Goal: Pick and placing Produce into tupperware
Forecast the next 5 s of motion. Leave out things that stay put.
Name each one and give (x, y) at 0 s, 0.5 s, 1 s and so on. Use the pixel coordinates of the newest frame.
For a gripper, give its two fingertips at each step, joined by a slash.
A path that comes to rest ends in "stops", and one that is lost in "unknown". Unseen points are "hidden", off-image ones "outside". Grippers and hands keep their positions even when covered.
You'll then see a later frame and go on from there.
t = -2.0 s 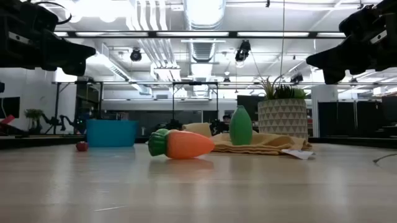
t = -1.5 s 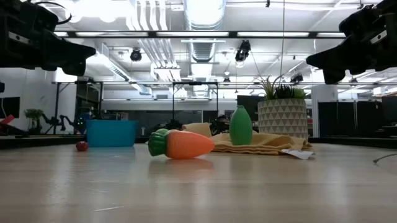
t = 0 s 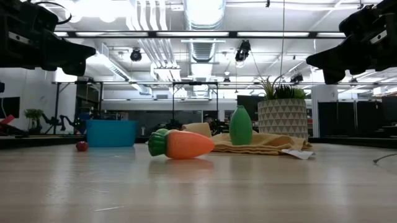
robot's left gripper: (94, 62)/(94, 62) (94, 62)/(94, 62) (94, 62)/(94, 62) (94, 62)/(94, 62) (94, 62)/(94, 62) (94, 62)/(94, 62) (97, 57)/(97, 57) (97, 54)/(97, 54) (100, 58)/(100, 58) (108, 48)/(102, 43) (111, 42)/(105, 35)
robot's right gripper: (306, 61)/(306, 61) (306, 61)/(306, 61) (306, 61)/(306, 61) (306, 61)/(306, 61) (306, 61)/(306, 61) (306, 61)/(306, 61) (306, 61)/(306, 61) (306, 61)/(306, 61) (306, 60)/(305, 60) (309, 31)/(299, 43) outside

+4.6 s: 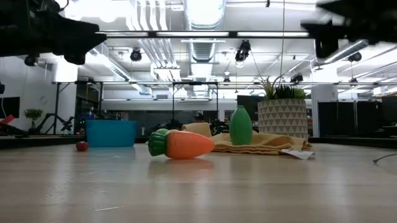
dark round produce with thin stem: hidden hidden hidden hidden hidden hidden hidden hidden hidden (357, 115) (295, 51)
robot's left gripper: (109, 45)/(102, 38) (111, 42)/(105, 35) (112, 47)/(106, 41) (112, 49)/(106, 43) (114, 56)/(108, 51) (115, 60)/(108, 55) stops
robot's right gripper: (314, 9)/(300, 25) outside outside/(352, 25) outside outside outside outside outside outside (343, 131)/(348, 131) (277, 49)/(281, 52)

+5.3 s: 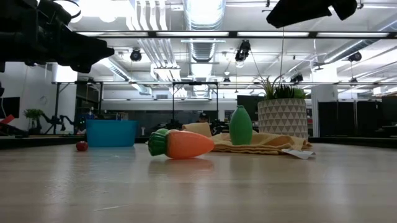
dark round produce with thin stem: (279, 17) (229, 15) (179, 24) (167, 29) (166, 29) (166, 28) (166, 28) (166, 28) (166, 28) (166, 28) (133, 110)
robot's left gripper: (115, 60)/(109, 55) (115, 58)/(109, 53) (111, 36)/(100, 23) (126, 35)/(116, 22) (153, 31)/(143, 19) (161, 22)/(152, 10) (167, 23)/(159, 10) (170, 29)/(162, 17) (168, 21)/(168, 21) (167, 19)/(167, 19) (167, 18)/(166, 18)
robot's right gripper: (269, 22)/(274, 25) (221, 20)/(226, 23) (167, 27)/(171, 31) (160, 29)/(164, 33) (159, 29)/(163, 33) (160, 30)/(164, 34) (159, 29)/(163, 33) (159, 29)/(163, 33) (159, 29)/(163, 33) (159, 29)/(163, 34) (156, 27)/(166, 36)

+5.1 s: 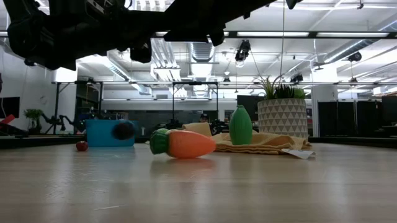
robot's left gripper: (166, 18)/(166, 18) (166, 18)/(166, 18) (165, 12)/(165, 12) (161, 8)/(161, 8) (155, 1)/(155, 1) outside outside (146, 3)/outside (146, 6)/outside (133, 36)/(105, 15) outside
robot's right gripper: (156, 27)/(166, 36) (157, 30)/(167, 39) (169, 24)/(177, 35) (220, 36)/(224, 45) (242, 42)/(252, 42) (245, 13)/(258, 18) (243, 12)/(249, 22) outside outside outside outside/(284, 5)

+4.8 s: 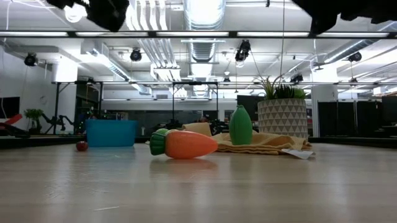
dark round produce with thin stem: hidden hidden hidden hidden hidden hidden hidden hidden (6, 112) hidden (115, 52)
robot's left gripper: (111, 9)/outside (72, 28)/outside (30, 88)/outside (19, 146)/outside (16, 166)/outside (17, 168)/outside outside outside (22, 114)/outside outside (132, 43)/(129, 44)
robot's right gripper: outside outside outside outside outside outside/(283, 1) stops

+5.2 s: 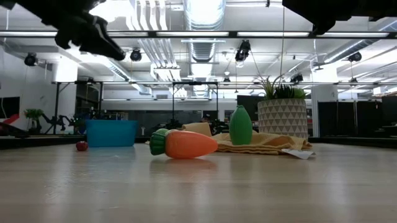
dark round produce with thin stem: (115, 52) (105, 76) (104, 118) (102, 126) (103, 137) (104, 141) stops
robot's left gripper: (123, 55)/(122, 56) (110, 79)/(112, 81) (107, 111)/(109, 113) (106, 122)/(108, 124) (108, 119)/(111, 121) (129, 98)/(131, 96) (135, 46)/(130, 37) (115, 74)/(109, 66) (99, 93)/(89, 87) (93, 119)/(82, 117) (93, 118)/(85, 115)

